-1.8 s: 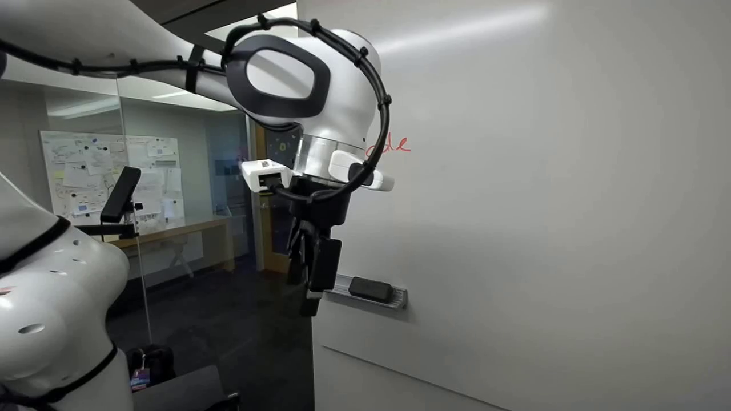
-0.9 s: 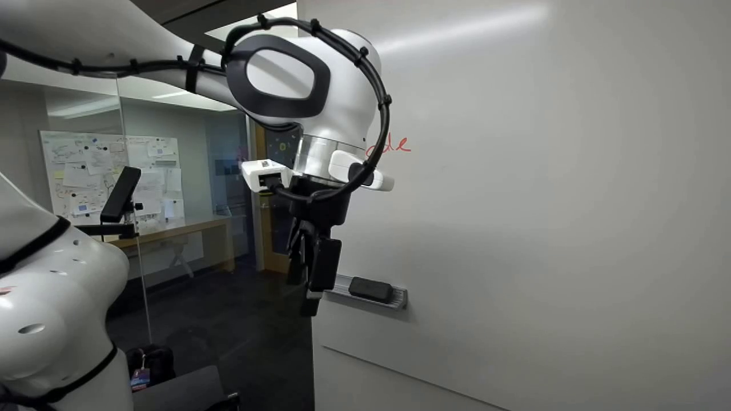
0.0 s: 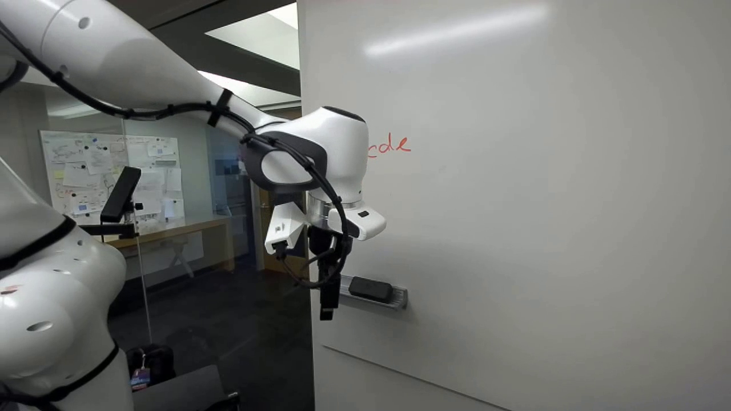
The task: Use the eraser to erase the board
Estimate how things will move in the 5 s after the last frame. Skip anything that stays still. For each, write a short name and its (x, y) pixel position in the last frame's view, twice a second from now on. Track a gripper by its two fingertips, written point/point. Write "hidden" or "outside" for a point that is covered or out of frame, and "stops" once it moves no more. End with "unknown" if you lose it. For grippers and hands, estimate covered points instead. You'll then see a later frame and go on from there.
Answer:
gripper: (328, 318)/(324, 287) (331, 330)/(328, 299) (331, 323)/(332, 291) (344, 316)/(350, 285) (342, 309)/(349, 278) (342, 310)/(349, 279) (336, 307)/(347, 277) (341, 296)/(352, 268) (341, 298)/(353, 270) (355, 298)/(366, 271) (362, 299)/(372, 272)

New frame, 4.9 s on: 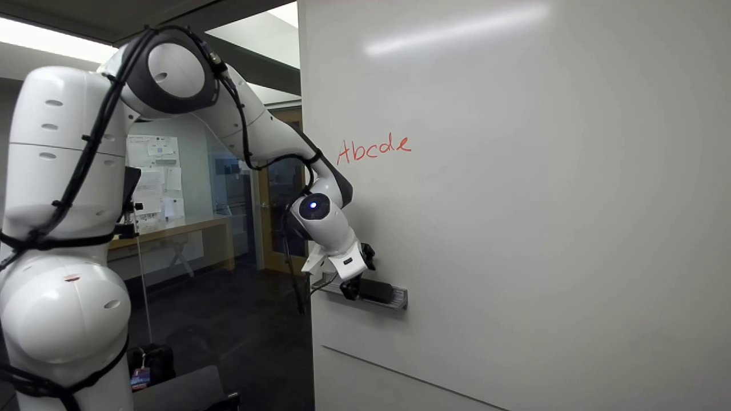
black whiteboard eraser: (371, 290) (371, 290) (371, 290) (371, 290) (371, 290) (373, 287) (388, 267) (405, 232) (400, 207) (396, 181) (393, 158)
gripper: (361, 298)/(371, 271) (365, 299)/(374, 274) (367, 301)/(375, 278) (368, 300)/(374, 279) (369, 299)/(374, 284) (369, 299)/(374, 283) (382, 281)/(386, 264) (404, 239)/(407, 220) (400, 191)/(399, 172) (389, 175)/(387, 157) (390, 172)/(387, 154)

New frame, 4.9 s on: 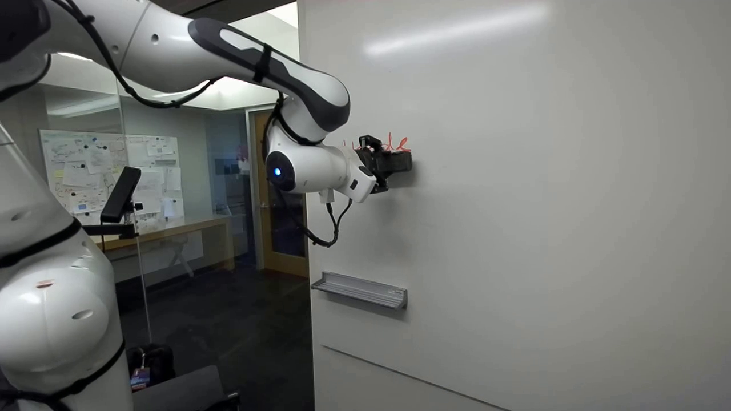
black whiteboard eraser: (393, 162) (395, 148) (396, 146) (400, 135) (397, 131) (385, 139) (369, 150) (354, 161) (343, 168) (342, 165) (348, 150)
gripper: (390, 175)/(388, 157) (392, 161)/(389, 143) (394, 159)/(391, 141) (397, 149)/(393, 131) (396, 143)/(393, 125) (389, 145)/(389, 127) (374, 155)/(375, 138) (352, 171)/(353, 155) (337, 183)/(337, 167) (339, 179)/(336, 164) (342, 159)/(337, 144)

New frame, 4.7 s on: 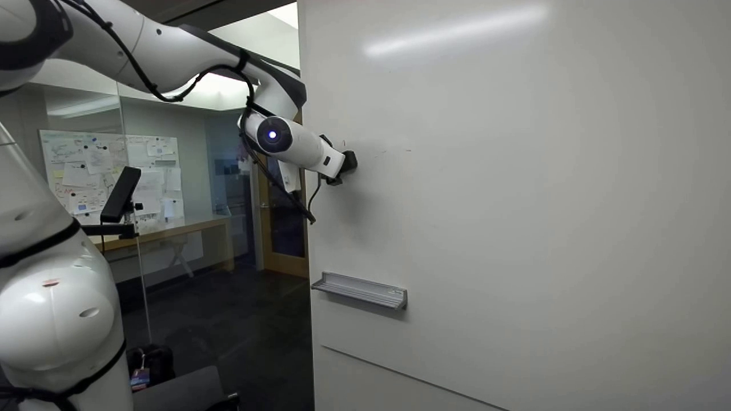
black whiteboard eraser: (343, 163) (351, 143) (359, 123) (369, 129) (380, 140) (374, 168) (366, 198) (357, 229) (354, 252) (354, 257) (357, 266)
gripper: (340, 174)/(336, 159) (344, 148)/(338, 133) (356, 132)/(349, 116) (376, 140)/(371, 124) (380, 151)/(377, 134) (381, 180)/(381, 162) (365, 207)/(366, 190) (352, 240)/(356, 223) (349, 263)/(354, 246) (349, 268)/(354, 252) (351, 276)/(355, 259)

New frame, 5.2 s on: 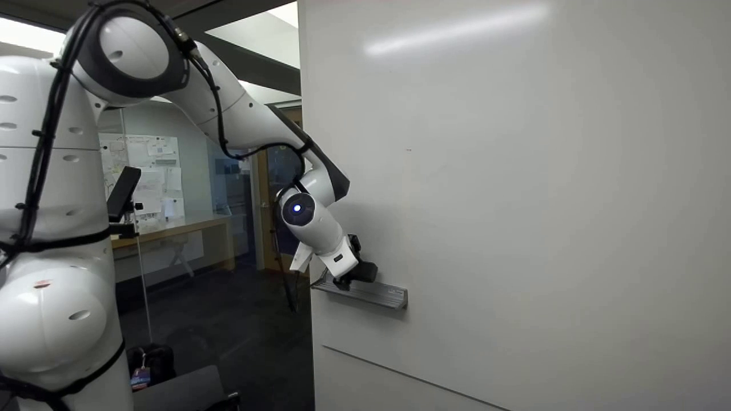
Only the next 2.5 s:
black whiteboard eraser: (359, 271) (369, 280) (371, 287) stops
gripper: (354, 281)/(358, 265) (365, 292)/(369, 276) (368, 298)/(372, 282) (366, 296)/(372, 277) (359, 286)/(365, 258) (342, 290)/(350, 263)

